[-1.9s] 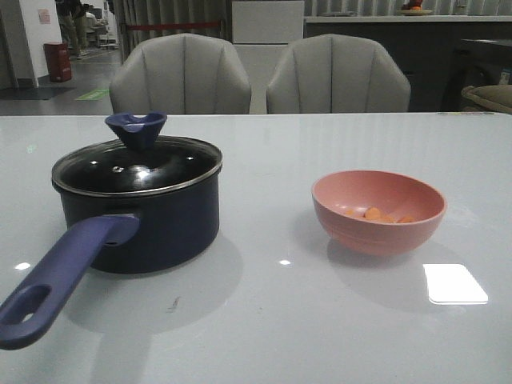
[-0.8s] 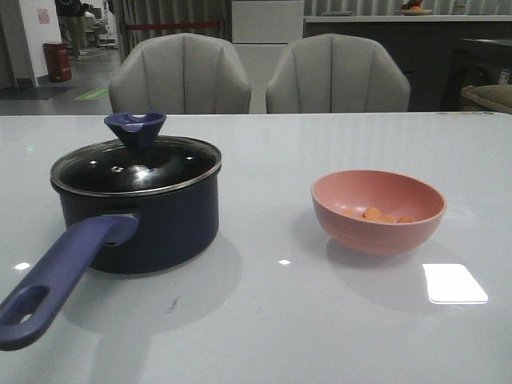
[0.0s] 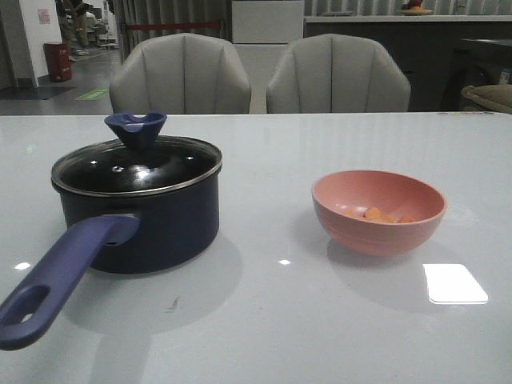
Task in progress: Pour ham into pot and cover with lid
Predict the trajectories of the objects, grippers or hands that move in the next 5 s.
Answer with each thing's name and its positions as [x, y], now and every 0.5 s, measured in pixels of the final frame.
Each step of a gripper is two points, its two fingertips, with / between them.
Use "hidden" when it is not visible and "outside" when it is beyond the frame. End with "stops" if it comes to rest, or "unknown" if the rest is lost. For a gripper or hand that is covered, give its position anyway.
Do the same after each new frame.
glass lid with blue knob: [137, 161] [137, 161] [137, 161] [137, 161] [137, 161] [137, 161] [135, 162] [115, 104] [2, 83] hidden [3, 228]
left gripper: outside outside outside [98, 84]/[178, 77] [94, 111]/[176, 115] [102, 138]/[183, 143] [103, 139]/[173, 144] [83, 79]/[152, 86] outside outside outside

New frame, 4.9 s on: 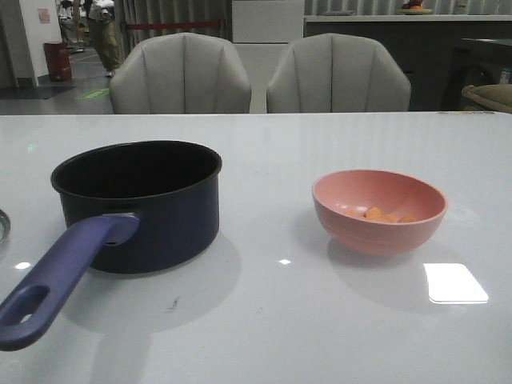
pink bowl: [379, 212] [379, 212] [379, 212] [379, 212] [379, 212] [379, 212] [379, 212] [379, 212] [375, 208] [326, 169] [211, 76]
orange ham slices: [378, 219] [378, 219] [378, 219] [378, 219] [378, 219] [378, 219] [378, 219] [378, 219] [374, 216] [327, 178] [213, 87]
right gripper: outside outside outside outside outside outside outside outside [412, 190]/[449, 193] [365, 169]/[385, 169] [254, 75]/[274, 75]

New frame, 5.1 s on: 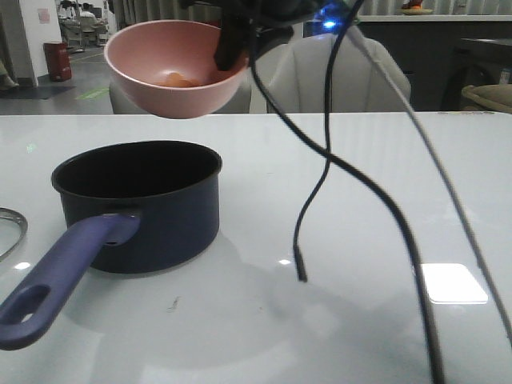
pink bowl: [176, 69] [143, 55] [124, 99] [165, 80] [206, 61] [253, 66] [327, 157] [369, 210] stops
orange ham slices: [178, 85] [143, 95] [136, 162] hidden hidden hidden hidden hidden hidden hidden hidden
right gripper: [222, 69]/[241, 67] [150, 43]/[166, 53] [147, 140]/[164, 145] [196, 107]/[214, 111] [244, 74]/[263, 76] [297, 67]/[317, 69] [368, 157]/[388, 158] [412, 171]/[442, 169] [418, 102]/[467, 96] outside outside

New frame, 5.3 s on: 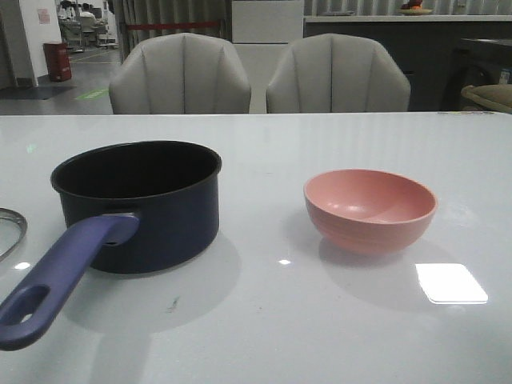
glass lid with blue knob: [6, 233] [6, 233] [6, 233] [6, 233] [6, 233] [7, 227] [9, 161] [59, 128] [131, 141] [132, 151] [133, 158]
left gripper: outside outside outside outside outside outside [0, 98]/[34, 99] [42, 106]/[86, 108] [102, 119]/[161, 122] [103, 129]/[163, 133] [106, 134]/[167, 138]

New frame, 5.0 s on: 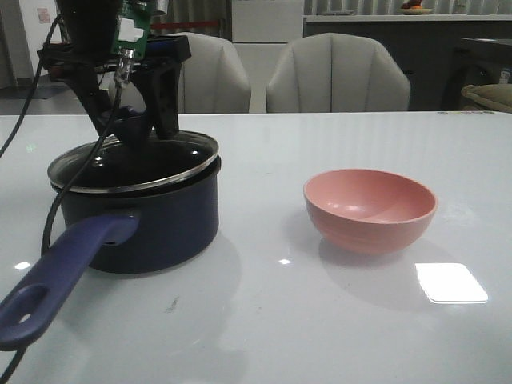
left gripper: [106, 134]/[167, 138] [108, 119]/[175, 124] [42, 10]/[118, 8] outside outside outside outside outside outside outside outside

